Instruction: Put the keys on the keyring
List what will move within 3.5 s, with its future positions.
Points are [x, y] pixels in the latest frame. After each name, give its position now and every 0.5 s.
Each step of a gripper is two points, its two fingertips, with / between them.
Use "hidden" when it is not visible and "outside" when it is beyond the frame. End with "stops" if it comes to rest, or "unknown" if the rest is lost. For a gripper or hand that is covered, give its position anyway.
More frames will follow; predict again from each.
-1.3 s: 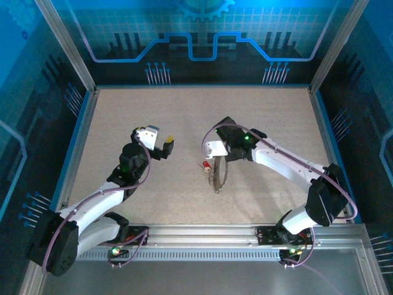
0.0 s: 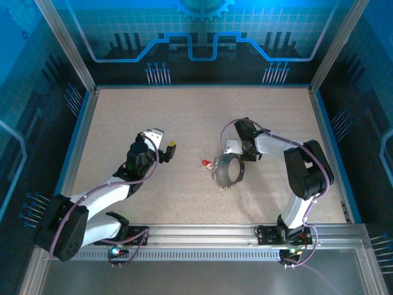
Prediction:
robot's left gripper: [150, 134]/[171, 142] [150, 134]/[171, 142] [142, 134]/[163, 140] [139, 136]/[160, 141] [138, 137]/[159, 142] [133, 136]/[154, 139] [127, 136]/[148, 136] [127, 138]/[148, 137]
robot's right gripper: [247, 152]/[247, 152] [249, 153]/[249, 149] [252, 142]/[258, 133] [255, 138]/[276, 131] [258, 140]/[280, 136] [255, 141]/[276, 138] [257, 138]/[278, 136] [256, 138]/[277, 136]

